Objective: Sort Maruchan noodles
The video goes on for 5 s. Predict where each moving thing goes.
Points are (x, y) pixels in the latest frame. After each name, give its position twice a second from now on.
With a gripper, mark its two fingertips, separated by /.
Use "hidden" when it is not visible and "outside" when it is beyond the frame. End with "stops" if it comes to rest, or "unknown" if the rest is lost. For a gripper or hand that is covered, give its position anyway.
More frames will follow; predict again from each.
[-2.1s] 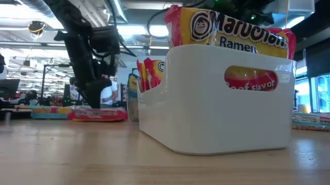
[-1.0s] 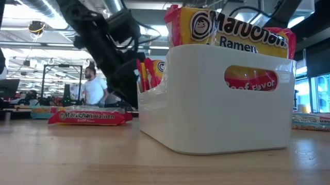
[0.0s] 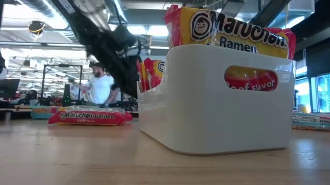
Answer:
red and yellow ramen packet: (90, 117) (90, 117) (90, 117) (93, 117) (98, 116) (100, 110) (98, 97) (88, 46) (123, 14) (141, 4) (146, 5)
robot's left gripper: (143, 98)/(145, 97) (119, 87)/(121, 86) (129, 75)/(130, 72) (99, 101)/(93, 107) (101, 113)/(96, 124) (102, 116)/(102, 117) (103, 90)/(103, 90) (91, 25)/(91, 25) outside outside outside
robot's right gripper: (186, 91)/(186, 91) (196, 68)/(196, 68) (198, 64)/(199, 69) (198, 61)/(199, 69) (196, 61)/(198, 67) (196, 61)/(198, 67) (198, 50)/(198, 60) (189, 8)/(184, 27) outside/(159, 4) outside/(147, 0) (165, 15)/(163, 20)

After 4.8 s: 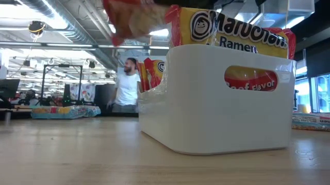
red and yellow ramen packet: (143, 1) (150, 12) (154, 18) (164, 14) (188, 3) (185, 47) (184, 76) (185, 85) hidden hidden hidden
white plastic bin: (215, 100) (215, 100) (215, 100) (215, 100) (215, 100) (214, 99) (210, 99) (208, 99) (206, 100) (203, 100) (199, 101)
red and yellow ramen packet: (229, 69) (229, 69) (229, 69) (229, 69) (229, 69) (227, 68) (220, 68) (217, 68) (213, 70) (207, 72) (201, 75)
robot's left gripper: outside outside (154, 23)/(156, 6) (153, 16)/(153, 8) (178, 4)/outside (181, 54)/(187, 48) (178, 76)/(181, 71) (174, 46)/(178, 35) (87, 88)/(78, 86) (127, 107)/(136, 111) (120, 111)/(127, 117)
robot's right gripper: outside/(151, 5) (168, 16)/(167, 23) (167, 13)/(166, 21) outside/(183, 15) (271, 16)/(251, 35) (295, 39)/(275, 55) (284, 40)/(267, 55) (278, 55)/(262, 65) (262, 91)/(247, 93) (248, 94)/(241, 95) (242, 89)/(236, 91)

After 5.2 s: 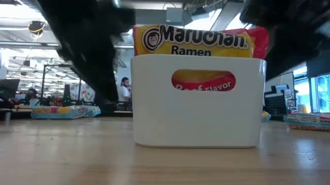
blue and yellow ramen packet: (316, 121) (316, 121) (316, 121) (308, 120) (305, 119) (303, 116) (305, 117) (288, 104) (287, 97) (287, 97) (292, 124)
robot's left gripper: (109, 100)/(116, 104) (106, 78)/(107, 73) (107, 76)/(106, 72) (110, 73)/(110, 69) (115, 69)/(116, 66) (115, 69)/(116, 65) (114, 68)/(115, 65) (115, 68)/(115, 64) (116, 67)/(117, 62) (127, 61)/(131, 50) (134, 53)/(139, 32)
robot's right gripper: (250, 85)/(244, 88) (294, 79)/(294, 78) (303, 117)/(309, 112) (293, 125)/(297, 114) (289, 122)/(291, 115) (287, 111)/(287, 109) (291, 110)/(291, 110) (267, 83)/(267, 83) (265, 68)/(265, 68) (267, 57)/(267, 57) (273, 58)/(273, 59)

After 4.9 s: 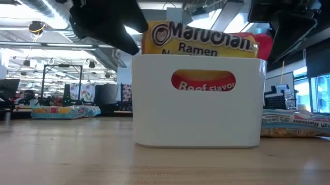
white plastic bin: (198, 101) (198, 101) (198, 101) (198, 101) (198, 101) (198, 101) (198, 101) (194, 102) (189, 103) (184, 104) (183, 104)
red and yellow ramen packet: (203, 72) (201, 74) (200, 75) (200, 75) (200, 75) (200, 75) (200, 75) (195, 77) (189, 80) (183, 83) (181, 83)
blue and yellow ramen packet: (292, 124) (292, 124) (292, 125) (294, 125) (297, 124) (301, 120) (308, 107) (311, 111) (312, 120) (314, 129) (318, 132)
robot's left gripper: (138, 52)/(145, 33) (119, 47)/(114, 20) (108, 37)/(96, 2) (113, 36)/(105, 3) (113, 35)/(105, 3) (114, 34)/outside (96, 3)/outside outside (188, 89)/(218, 63) (193, 80)/(230, 33) (197, 113)/(240, 78)
robot's right gripper: (271, 57)/(271, 57) (267, 90)/(261, 96) (266, 115)/(252, 124) (276, 120)/(264, 126) (271, 114)/(267, 116) (269, 107)/(269, 107) (297, 93)/(297, 93) (322, 85)/(322, 85) (310, 72)/(310, 72) outside/(329, 97) outside

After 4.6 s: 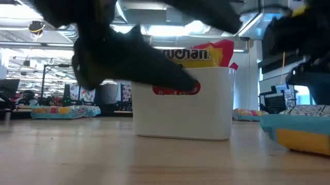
blue and yellow ramen packet: (315, 131) (319, 132) (322, 134) (327, 135) (329, 136) (314, 140) (286, 146) (285, 147) (272, 151) (245, 153) (254, 146)
robot's left gripper: (197, 85)/(239, 34) (198, 113)/(240, 80) (195, 108)/(239, 66) (283, 26)/outside (276, 46)/outside (273, 43)/outside (272, 44)/outside (276, 37)/outside (273, 43)/outside (142, 68)/outside (175, 139)/(190, 164)
robot's right gripper: outside outside outside/(313, 141) outside outside outside (301, 109)/(294, 110) outside (322, 114)/(313, 114) (318, 60)/(313, 63) outside

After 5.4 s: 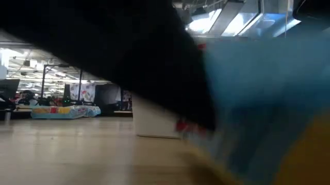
blue and yellow ramen packet: (289, 118) (286, 77) (245, 94) (208, 141) (201, 152) (209, 148) (263, 136) (276, 95) (261, 50) (262, 35) (260, 32)
robot's left gripper: (209, 112)/(243, 121) (262, 9)/outside (272, 41)/(295, 48) outside (119, 94)/(39, 151) (162, 118)/outside (219, 85)/(207, 145) (239, 33)/(232, 91) (244, 14)/(247, 63) (240, 13)/(244, 58) (231, 7)/(235, 49)
robot's right gripper: outside/(320, 159) outside/(324, 150) outside/(267, 104) outside/(313, 135) outside outside/(323, 168) outside/(328, 179) outside outside/(329, 89) outside/(315, 28) outside

